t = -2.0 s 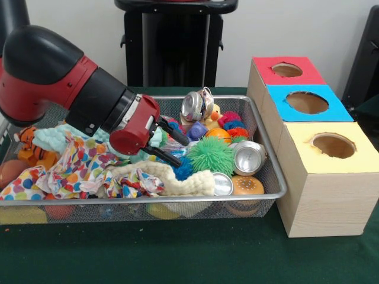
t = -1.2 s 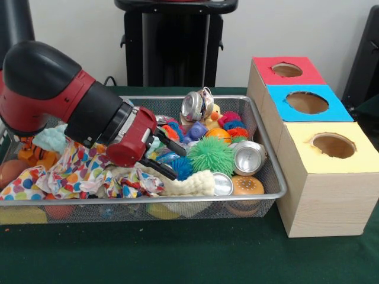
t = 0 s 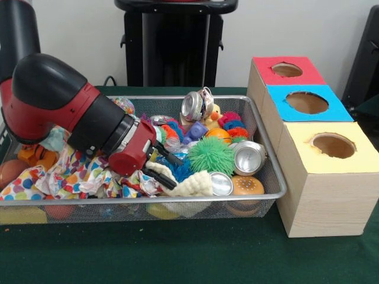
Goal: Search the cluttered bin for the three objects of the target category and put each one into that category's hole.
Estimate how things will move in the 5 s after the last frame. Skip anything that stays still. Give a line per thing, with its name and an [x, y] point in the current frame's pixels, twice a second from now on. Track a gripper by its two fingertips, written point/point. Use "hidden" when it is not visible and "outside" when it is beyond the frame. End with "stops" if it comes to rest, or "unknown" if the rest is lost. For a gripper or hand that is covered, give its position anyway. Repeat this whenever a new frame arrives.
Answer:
gripper: [182, 170]/[177, 185] [192, 162]/[189, 176] [200, 136]/[200, 149] [199, 123]/[199, 135] [199, 123]/[199, 136] [200, 123]/[200, 136] [204, 123]/[205, 135] [204, 126]/[205, 139] [196, 136]/[196, 149] [193, 139]/[192, 152] [193, 139]/[192, 152]

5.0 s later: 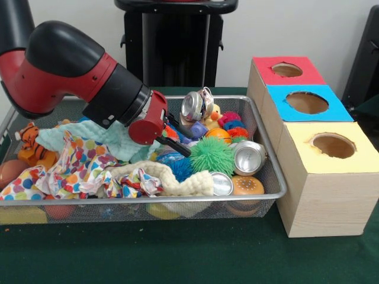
gripper: [193, 139]/[192, 152] [190, 142]/[189, 155] [184, 148]/[182, 162] [184, 148]/[182, 162] [186, 151]/[183, 165] [189, 151]/[186, 166] [191, 151]/[187, 165] [195, 150]/[191, 165] [194, 150]/[190, 165] [195, 147]/[190, 162] [195, 147]/[191, 162]

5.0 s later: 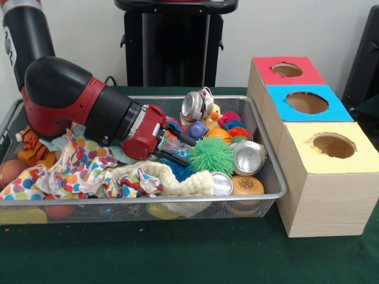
green spiky ball with eyes: [212, 157] [212, 157] [211, 157] [210, 157] [210, 157] [210, 157] [210, 156] [209, 156] [206, 155] [206, 154] [196, 139]
gripper: [195, 147]/[191, 162] [196, 148]/[192, 163] [197, 153]/[193, 168] [196, 155]/[192, 170] [196, 156]/[193, 169] [193, 163]/[193, 163] [192, 162]/[192, 162] [188, 155]/[188, 155] [183, 151]/[183, 151] [179, 142]/[179, 142] [180, 109]/[180, 109]

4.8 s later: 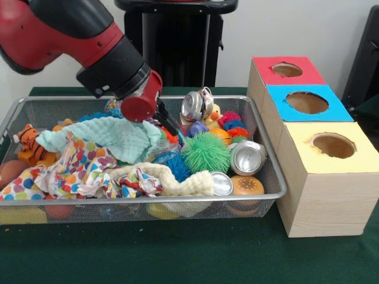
green spiky ball with eyes: [206, 153] [186, 125] [173, 103] [179, 112] [185, 130] stops
gripper: [179, 139]/[179, 139] [181, 103]/[181, 103] [179, 71]/[179, 71] [179, 57]/[179, 57] [178, 57]/[178, 57] [177, 56]/[177, 56] [180, 59]/[180, 59] [182, 66]/[182, 66] [189, 78]/[189, 78] [188, 84]/[188, 84] [187, 87]/[187, 87]

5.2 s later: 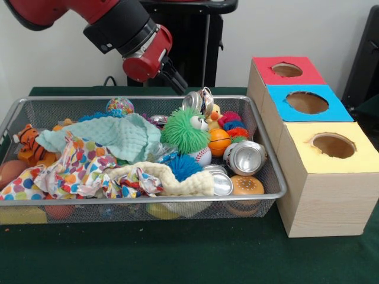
gripper: [184, 91]/[184, 91] [183, 94]/[183, 94] [185, 96]/[185, 96] [185, 96]/[185, 96] [171, 100]/[171, 100] [181, 103]/[181, 103] [182, 103]/[182, 103] [182, 103]/[182, 103] [182, 106]/[182, 106] [181, 117]/[181, 117] [184, 118]/[184, 118]

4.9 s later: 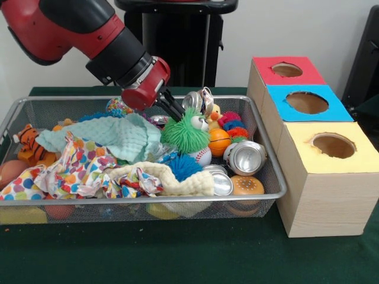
gripper: [183, 118]/[183, 118] [185, 118]/[185, 118] [183, 115]/[183, 115] [172, 108]/[172, 108] [166, 108]/[166, 108] [162, 120]/[162, 120] [145, 129]/[145, 129] [142, 126]/[136, 139] [140, 128]/[133, 140] [138, 129]/[131, 141] [135, 133]/[128, 145]

